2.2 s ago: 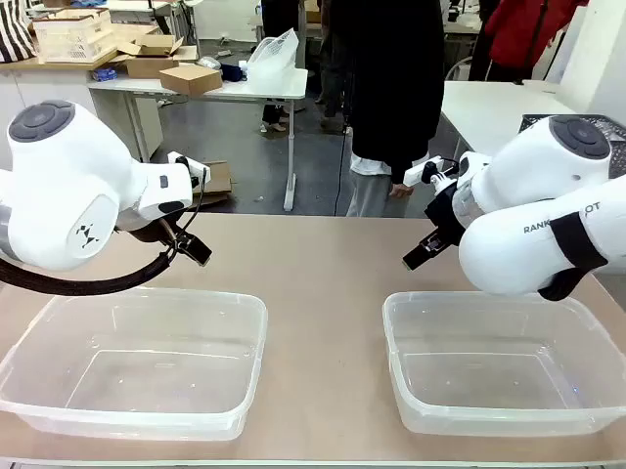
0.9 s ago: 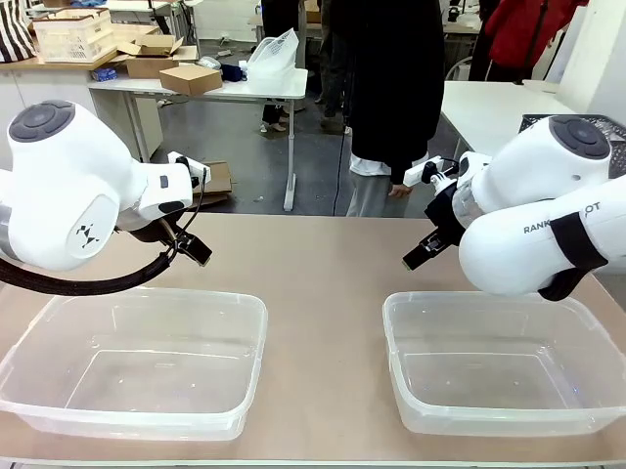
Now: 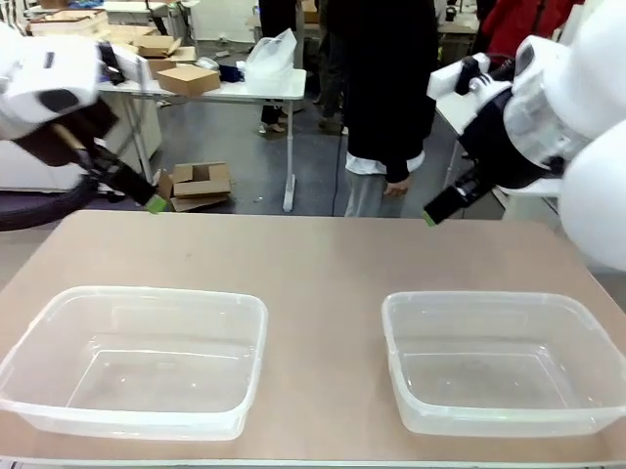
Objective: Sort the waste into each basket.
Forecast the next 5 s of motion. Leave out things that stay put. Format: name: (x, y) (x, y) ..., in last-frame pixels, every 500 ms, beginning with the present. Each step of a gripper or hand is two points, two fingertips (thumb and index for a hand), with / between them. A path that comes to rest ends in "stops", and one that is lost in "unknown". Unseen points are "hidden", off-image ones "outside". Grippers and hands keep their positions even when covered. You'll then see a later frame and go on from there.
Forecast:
dark gray perforated basket: (574, 146) (574, 146) (575, 146) (571, 147) (557, 162) (538, 198) (518, 234) (523, 239) stops
hand on the left: (408, 187)/(401, 194) (405, 185)/(399, 192) (488, 146)/(480, 155) (550, 126)/(544, 134) (529, 137)/(524, 147) (519, 155)/(513, 167) (509, 173)/(503, 187) (508, 183)/(503, 196) (509, 181)/(504, 195) (516, 198)/(512, 220) (514, 204)/(511, 228)
hand on the right: outside outside outside (614, 111)/(623, 112) (602, 150)/(611, 155) (586, 194)/(592, 207) (570, 237)/(572, 260) (574, 233)/(587, 250) (577, 221)/(595, 235) (544, 213)/(556, 230) (522, 206)/(531, 230)
robot's left gripper: (158, 207)/(123, 179) (137, 206)/(127, 192) outside outside outside outside outside outside outside outside outside
robot's right gripper: (472, 189)/(429, 216) (484, 170)/(445, 168) outside outside outside outside outside outside outside (415, 234)/(368, 186) (358, 286)/(303, 252)

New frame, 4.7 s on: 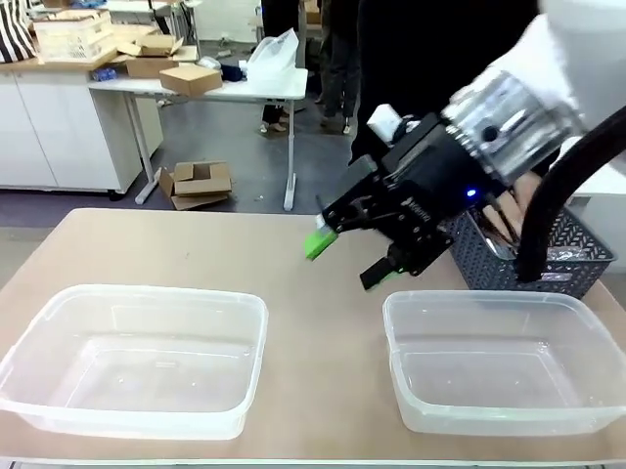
clear plastic bin: (135, 360) (135, 360) (135, 360) (135, 360) (135, 360) (135, 360) (135, 360) (135, 360) (133, 357) (129, 351) (147, 333)
dented red can: hidden (511, 234) hidden (518, 228) (522, 229) hidden hidden (516, 229) hidden hidden hidden
crushed clear plastic bottle: (544, 255) (544, 255) (541, 252) (543, 253) (549, 249) (552, 243) (548, 249) stops
hand on the left: (520, 210)/(516, 238) (510, 200)/(508, 221) (546, 221)/(536, 238) (513, 209)/(504, 228) (515, 215)/(518, 242) (541, 210)/(546, 239) (516, 213)/(521, 239) (508, 217)/(513, 241) (520, 221)/(524, 244) stops
hand on the right: (523, 207)/(531, 227) (520, 205)/(531, 233) (542, 211)/(554, 231) (523, 211)/(547, 242) (515, 214)/(552, 236) outside outside (519, 211)/(531, 231) (525, 217)/(538, 233) (526, 217)/(539, 233) (526, 216)/(542, 231)
robot's left gripper: outside outside outside (4, 286)/outside (35, 323)/(12, 313) (47, 308)/(19, 301) (70, 312)/(36, 306) (85, 325)/(48, 320) (81, 322)/(53, 318) (70, 325)/(62, 324) (63, 312)/(61, 311)
robot's right gripper: (364, 284)/(308, 249) (366, 275)/(312, 240) (341, 299)/(282, 265) (288, 356)/(221, 335) (271, 373)/(205, 358) (256, 376)/(188, 363) (274, 367)/(207, 354) (277, 361)/(224, 352) (262, 364)/(223, 359) (250, 363)/(243, 363) (248, 356)/(243, 355)

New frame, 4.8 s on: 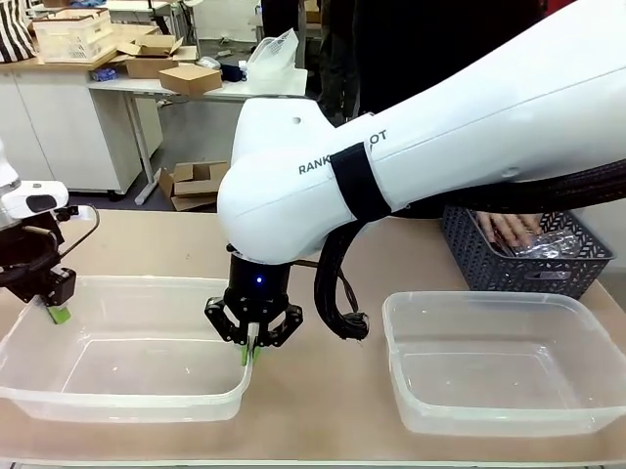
clear plastic bin: (127, 347) (176, 313) (225, 279) (296, 274) (327, 264) (322, 267) (314, 266) (306, 260) (300, 255) stops
dented red can: hidden hidden hidden hidden hidden hidden hidden hidden (378, 108) (289, 202) (275, 251)
hand on the left: (523, 223)/(528, 244) (512, 217)/(513, 240) (501, 211)/(497, 236) outside (484, 188)/(485, 215) (492, 180)/(488, 203) (472, 151)/(466, 174) (431, 110)/(425, 135) (380, 97)/(369, 117) (305, 179)/(272, 179) (336, 175)/(316, 191)
hand on the right: (526, 217)/(540, 233) (526, 214)/(545, 229) (526, 212)/(551, 225) outside outside outside outside outside (523, 214)/(532, 229) (524, 209)/(531, 223) (516, 179)/(527, 190)
robot's left gripper: (64, 319)/(62, 319) (70, 300)/(68, 300) (130, 249)/(128, 248) (204, 229)/(202, 228) (227, 227)/(225, 227) (220, 226)/(219, 226) (220, 224)/(218, 224) (214, 214)/(212, 213) stops
robot's right gripper: (248, 362)/(244, 361) (264, 332)/(259, 332) (361, 286)/(355, 284) (441, 304)/(436, 302) (479, 289)/(474, 287) (455, 293)/(450, 290) (447, 292)/(442, 290) (429, 271)/(424, 268) (433, 276)/(428, 274) stops

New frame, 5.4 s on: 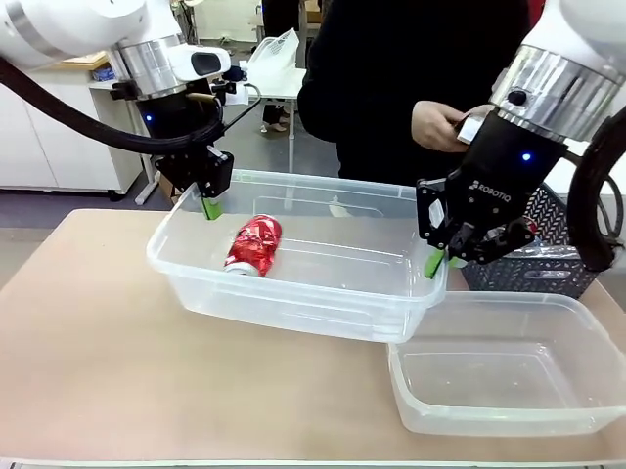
clear plastic bin: (299, 255) (299, 255) (299, 255) (299, 255) (299, 255) (299, 255) (299, 255) (299, 255) (304, 232) (312, 183) (318, 159)
dented red can: (252, 249) (236, 249) (223, 249) (223, 249) (223, 249) (223, 249) (223, 249) (223, 249) (227, 230) (239, 189) (249, 167)
crushed black Pepsi can: hidden hidden (289, 228) (288, 242) (287, 257) (290, 261) (279, 265) (277, 273) (282, 253) (290, 206) (296, 181)
crushed red can: (526, 229) hidden hidden hidden (389, 88) (330, 220) (340, 265) (335, 290) (340, 269) (349, 219) (352, 193)
hand on the left: (465, 117)/(467, 143) (382, 172)/(361, 186) (321, 203)/(286, 209) (349, 138)/(336, 155) (377, 73)/(386, 102) (349, 174)/(318, 190) (363, 158)/(346, 172) (326, 152)/(339, 171) (276, 127)/(298, 169) (256, 105)/(277, 155) (260, 97)/(277, 147)
hand on the right: (469, 113)/(477, 137) (499, 165)/(507, 185) (523, 207)/(530, 223) outside outside outside outside (429, 139)/(433, 152) (428, 123)/(418, 159) (424, 111)/(405, 159) (418, 104)/(399, 153)
robot's left gripper: (216, 215)/(214, 215) (216, 215)/(214, 215) (216, 215)/(214, 215) (216, 215)/(214, 215) (216, 215)/(214, 215) (216, 215)/(214, 215) (216, 215)/(214, 215) (216, 215)/(214, 215) (217, 212)/(215, 212) (228, 160)/(226, 160) (243, 140)/(241, 140)
robot's right gripper: (433, 277)/(428, 274) (433, 277)/(428, 274) (433, 277)/(428, 274) (433, 277)/(428, 274) (433, 277)/(428, 274) (433, 277)/(428, 274) (433, 277)/(428, 274) (433, 277)/(428, 274) (431, 271)/(426, 269) (429, 180)/(425, 178) (425, 161)/(421, 160)

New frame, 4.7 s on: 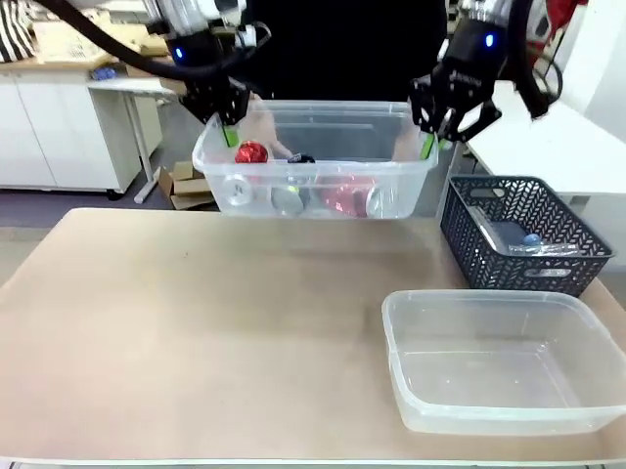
clear plastic bin: (316, 160) (319, 158) (317, 158) (317, 157) (320, 161) (323, 172) (323, 180) (319, 179) (322, 178) (305, 161) (156, 168)
dented red can: (245, 171) (252, 165) (251, 164) (251, 163) (253, 166) (260, 176) (263, 184) (260, 186) (262, 187) (273, 160) (194, 154)
crushed black Pepsi can: (293, 184) (298, 180) (297, 178) (296, 178) (298, 182) (303, 191) (305, 199) (302, 199) (304, 197) (291, 171) (170, 158)
crushed red can: (354, 196) (350, 191) (349, 191) (348, 191) (352, 197) (354, 206) (351, 210) (348, 209) (349, 207) (313, 189) (170, 152)
hand on the left: (253, 98)/(274, 147) (264, 97)/(280, 147) (263, 95)/(279, 147) (264, 94)/(279, 147) (265, 98)/(279, 149) (268, 112)/(277, 160) (268, 123)/(275, 168) (262, 126)/(270, 169) (258, 130)/(267, 172) (242, 125)/(228, 156) (173, 106)/(152, 137)
hand on the right: (417, 104)/(398, 151) (420, 104)/(399, 154) (419, 101)/(398, 154) (419, 101)/(398, 153) (417, 108)/(395, 160) (410, 124)/(389, 172) (402, 137)/(382, 181) (394, 136)/(376, 179) (388, 133)/(373, 177) (379, 138)/(363, 184) (291, 144)/(278, 165)
robot's left gripper: (235, 145)/(234, 145) (244, 140)/(242, 140) (243, 138)/(242, 138) (243, 138)/(242, 138) (257, 133)/(227, 134) (256, 130)/(225, 131) (258, 126)/(220, 127) (258, 126)/(221, 128) (258, 126)/(221, 128) (257, 110)/(220, 118) (209, 120)/(179, 132)
robot's right gripper: (428, 162)/(424, 160) (423, 160)/(419, 159) (423, 159)/(420, 157) (423, 159)/(420, 157) (449, 161)/(399, 143) (443, 160)/(403, 145) (454, 155)/(400, 134) (454, 155)/(400, 135) (453, 156)/(400, 135) (448, 151)/(393, 127) (496, 176)/(435, 135)

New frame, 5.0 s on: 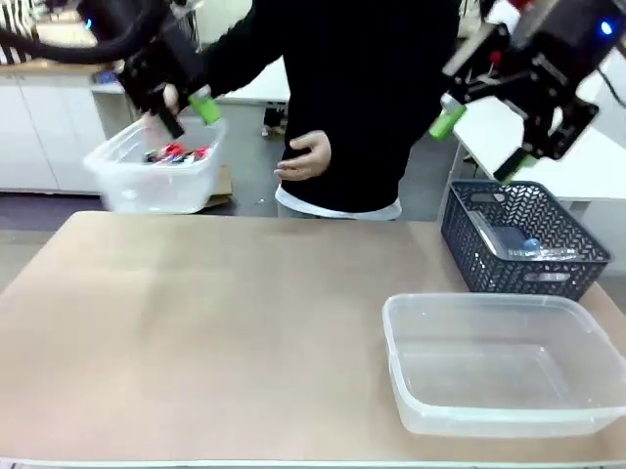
clear plastic bin: (156, 168) (131, 200) (106, 232) (101, 238) stops
dented red can: (194, 154) (167, 181) (141, 209) (136, 214) stops
crushed black Pepsi can: (170, 158) (144, 192) (119, 226) (113, 233) stops
crushed red can: (170, 152) (135, 200) (100, 247) (93, 257) stops
crushed clear plastic bottle: (546, 253) (546, 253) (546, 253) (546, 253) (545, 249) (545, 244) (543, 241) (539, 242) (535, 243) (522, 240) (521, 242)
hand on the left: (173, 106)/(152, 137) (166, 137)/(147, 153) (158, 168)/(143, 169) outside outside outside (529, 220)/(527, 235) (515, 214)/(516, 233) (505, 210)/(507, 234) (519, 209)/(524, 232) (526, 208)/(531, 230)
hand on the right: (291, 144)/(278, 165) (340, 172)/(332, 188) (389, 200)/(386, 211) (403, 203)/(401, 211) (439, 199)/(444, 215) (484, 195)/(497, 221) (510, 198)/(526, 227) (510, 211)/(520, 233) (509, 215)/(515, 235) (503, 188)/(535, 221) (500, 186)/(523, 210)
robot's left gripper: (209, 120)/(179, 132) (187, 152)/(163, 162) (182, 141)/(158, 153) (266, 191)/(233, 201) (413, 304)/(361, 300) (418, 300)/(366, 296) (408, 341)/(352, 330) (428, 364)/(365, 350) (429, 364)/(367, 350) (435, 364)/(373, 349) (431, 372)/(370, 359)
robot's right gripper: (496, 176)/(435, 135) (571, 240)/(507, 190) (559, 221)/(496, 170) outside/(611, 251) outside outside outside outside outside outside/(617, 319) outside/(591, 331)

